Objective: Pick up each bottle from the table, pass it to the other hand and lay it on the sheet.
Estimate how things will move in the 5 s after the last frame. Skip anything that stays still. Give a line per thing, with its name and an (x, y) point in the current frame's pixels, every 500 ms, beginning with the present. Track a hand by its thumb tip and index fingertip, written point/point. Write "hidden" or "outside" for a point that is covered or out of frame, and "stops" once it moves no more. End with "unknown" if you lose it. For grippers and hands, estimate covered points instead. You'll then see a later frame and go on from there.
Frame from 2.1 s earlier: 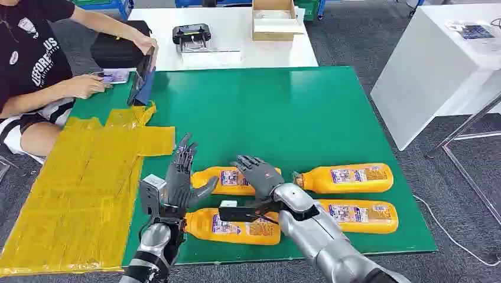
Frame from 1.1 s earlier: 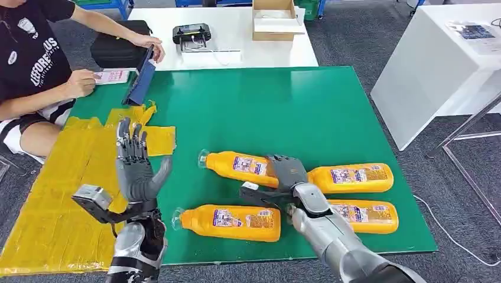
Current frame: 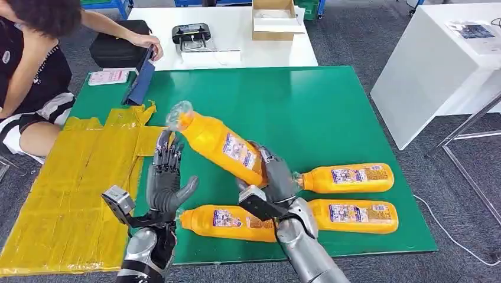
orange detergent bottle: (221, 146) (196, 164) (171, 177) (164, 165) (163, 152) (117, 167) (108, 173) (119, 169) (127, 165) stops
orange detergent bottle: (230, 222) (230, 222) (230, 222) (230, 222) (230, 222) (230, 222) (230, 220) (230, 220) (235, 218) (246, 201) (259, 181)
left robot hand: (196, 178)/(181, 141) (197, 180)/(182, 145) (195, 187)/(190, 155) (195, 170)/(177, 146) (163, 174)/(160, 133) (130, 174)/(127, 147) (125, 177)/(121, 151) (163, 176)/(147, 141) (178, 178)/(158, 140) (190, 188)/(172, 146) (203, 200)/(188, 153)
right robot hand: (240, 181)/(250, 143) (221, 196)/(228, 155) (204, 206)/(206, 164) (197, 217)/(203, 167) (214, 204)/(229, 149) (223, 208)/(233, 154) (229, 216)/(233, 163) (237, 225)/(224, 193) (244, 234)/(234, 194) (252, 223)/(251, 181) (260, 206)/(270, 167)

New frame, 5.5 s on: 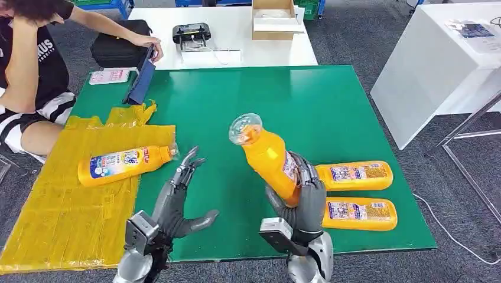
orange detergent bottle: (125, 164) (125, 164) (135, 140) (178, 46) (187, 48) stops
orange detergent bottle: (271, 161) (222, 183) (200, 190) (198, 185) (180, 168) (148, 162) (142, 165) (148, 164) (163, 159) (175, 145) (179, 106)
left robot hand: (217, 212)/(204, 160) (227, 214)/(220, 152) (220, 209)/(216, 160) (218, 200)/(209, 164) (196, 177)/(191, 150) (168, 166)/(169, 142) (161, 170)/(162, 143) (168, 173)/(165, 135) (169, 166)/(160, 125) (154, 147)/(130, 109) (166, 150)/(119, 115)
right robot hand: (268, 190)/(288, 153) (231, 210)/(237, 168) (211, 220)/(214, 175) (211, 221)/(216, 169) (223, 218)/(248, 161) (261, 193)/(305, 141) (265, 190)/(308, 138) (277, 182)/(301, 135) (301, 177)/(309, 134) (316, 180)/(319, 136) (338, 193)/(337, 152)
human hand on the left: outside (75, 55)/(81, 59) (128, 134)/(136, 148) (181, 53)/(193, 54) (180, 63)/(194, 69) (122, 77)/(142, 88) (124, 83)/(142, 88) (125, 84)/(141, 90) (128, 94)/(145, 103) (146, 112)/(159, 127) (168, 100)/(178, 122)
human hand on the right: (150, 46)/(161, 52) (150, 46)/(161, 52) (149, 46)/(160, 51) (149, 44)/(160, 46) (149, 45)/(160, 47) (146, 49)/(156, 52) (140, 54)/(156, 51) (143, 48)/(159, 49) (147, 43)/(161, 45) (149, 43)/(162, 44) (152, 42)/(164, 43)

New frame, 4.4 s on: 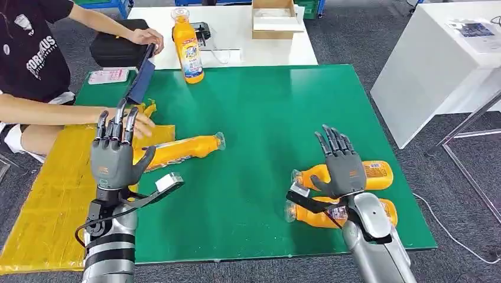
orange detergent bottle: (174, 152) (180, 117) (176, 60) stops
orange detergent bottle: (345, 177) (345, 177) (345, 177) (343, 177) (336, 176) (325, 159) (306, 138) (264, 151) (221, 165) (212, 168) (181, 153)
orange detergent bottle: (344, 214) (344, 214) (348, 224) stops
left robot hand: (153, 148)/(135, 109) (157, 146)/(108, 113) (200, 165)/(163, 123) (214, 168)/(179, 125) (221, 172)/(188, 128) (230, 182)/(201, 136) (239, 192)/(216, 147) (240, 193)/(217, 150) (240, 194)/(219, 153) (238, 193)/(219, 155) (193, 163)/(192, 137)
right robot hand: (312, 177)/(316, 133) (330, 192)/(328, 150) (368, 198)/(371, 159) (362, 195)/(361, 161) (354, 194)/(353, 160) (331, 183)/(343, 153) (297, 171)/(324, 144) (263, 186)/(283, 154) (229, 202)/(242, 163) (220, 209)/(233, 166) (255, 188)/(289, 140)
human hand on the left: (141, 113)/(155, 126) (164, 105)/(174, 131) (184, 80)/(196, 84) (97, 77)/(100, 81) (99, 76)/(104, 78) (101, 75)/(108, 76) (102, 74)/(110, 75) (101, 74)/(110, 75) (101, 74)/(110, 75) (100, 73)/(108, 76) (98, 73)/(106, 76)

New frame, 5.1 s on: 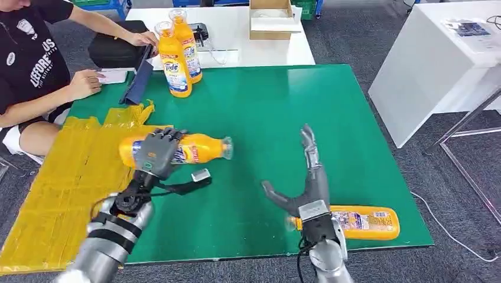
orange detergent bottle: (173, 149) (118, 157) (118, 159) (118, 161) (118, 161) (118, 161) (118, 161) (117, 162) (84, 88) (86, 79) (86, 77)
orange detergent bottle: (345, 223) (345, 223) (345, 223) (345, 223) (345, 223) (347, 216) (350, 212) (354, 210) (359, 206) stops
left robot hand: (182, 156)/(185, 132) (132, 159)/(128, 141) (130, 164)/(124, 137) (127, 158)/(112, 125) (123, 145)/(94, 106) (156, 155)/(123, 117) (180, 163)/(144, 124) (188, 167)/(153, 128) (190, 171)/(154, 132) (189, 173)/(152, 134) (188, 173)/(150, 135)
right robot hand: (264, 183)/(304, 133) (289, 178)/(338, 128) (280, 184)/(318, 132) (279, 197)/(302, 146) (282, 215)/(288, 167) (309, 216)/(315, 170) (326, 217)/(331, 174) (327, 217)/(331, 178) (333, 218)/(338, 174) (336, 219)/(340, 176) (349, 222)/(356, 178)
human hand on the left: (98, 73)/(105, 76) (99, 73)/(110, 73) (100, 75)/(113, 75) (97, 77)/(108, 78) (92, 79)/(99, 81) (92, 76)/(100, 77) (93, 97)/(101, 103) (94, 157)/(101, 174) (92, 101)/(112, 112) (82, 93)/(97, 112) (79, 84)/(89, 96)

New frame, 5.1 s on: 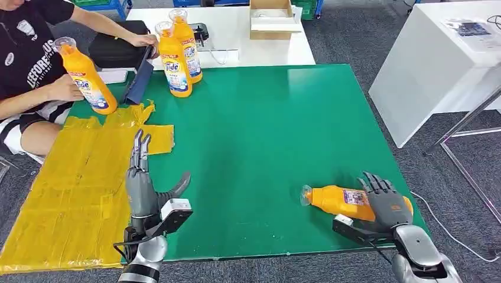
orange detergent bottle: (359, 205) (361, 199) (344, 193) (299, 184) (254, 175) (226, 169) (224, 168) (206, 168) (165, 168) (124, 169) (127, 160)
left robot hand: (188, 173)/(149, 135) (191, 171)/(153, 133) (200, 172)/(164, 133) (217, 176)/(187, 136) (234, 181)/(210, 139) (244, 183)/(225, 141) (242, 180)/(226, 141) (226, 177)/(214, 142) (188, 171)/(181, 142) (150, 165)/(148, 143) (154, 167)/(152, 137)
right robot hand: (352, 223)/(359, 179) (362, 219)/(369, 182) (350, 214)/(357, 181) (307, 209)/(314, 174) (263, 203)/(270, 167) (234, 201)/(243, 163) (227, 202)/(240, 162) (232, 199)/(252, 159) (255, 191)/(287, 153) (279, 182)/(323, 146) (279, 181)/(322, 146)
human hand on the left: (78, 82)/(88, 92) (90, 79)/(100, 84) (97, 77)/(107, 79) stops

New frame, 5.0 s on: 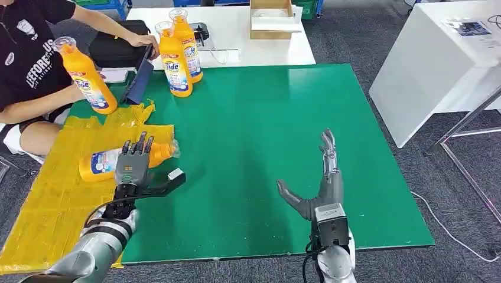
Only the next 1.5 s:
orange detergent bottle: (127, 160) (110, 153) stops
left robot hand: (154, 167)/(152, 137) (181, 166)/(149, 127) (206, 194)/(180, 157) (211, 199)/(187, 163)
right robot hand: (279, 181)/(322, 146) (283, 198)/(323, 163) (282, 207)/(317, 173) (279, 209)/(315, 172)

